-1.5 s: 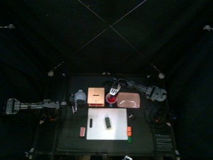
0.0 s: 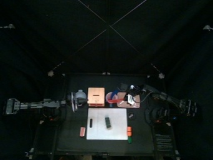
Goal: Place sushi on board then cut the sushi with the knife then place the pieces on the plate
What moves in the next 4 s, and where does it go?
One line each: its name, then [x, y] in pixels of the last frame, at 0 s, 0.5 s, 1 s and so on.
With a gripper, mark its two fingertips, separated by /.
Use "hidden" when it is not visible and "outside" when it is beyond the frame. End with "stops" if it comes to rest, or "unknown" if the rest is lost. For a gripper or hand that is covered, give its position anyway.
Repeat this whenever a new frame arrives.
red plastic knife: [116, 101] [116, 108] [113, 111] [111, 112] [110, 113] [110, 114] stops
robot's left gripper: [86, 100]/[86, 100] [86, 107]/[86, 107] [90, 109]/[90, 115] [94, 109]/[94, 115] [97, 109]/[97, 116] [99, 109]/[99, 116] [100, 110]/[100, 117] [100, 110]/[100, 116] [100, 112]/[100, 118]
robot's right gripper: [124, 99]/[124, 99] [125, 109]/[125, 108] [122, 113]/[123, 112] [120, 114]/[120, 113] [118, 114]/[118, 114] stops

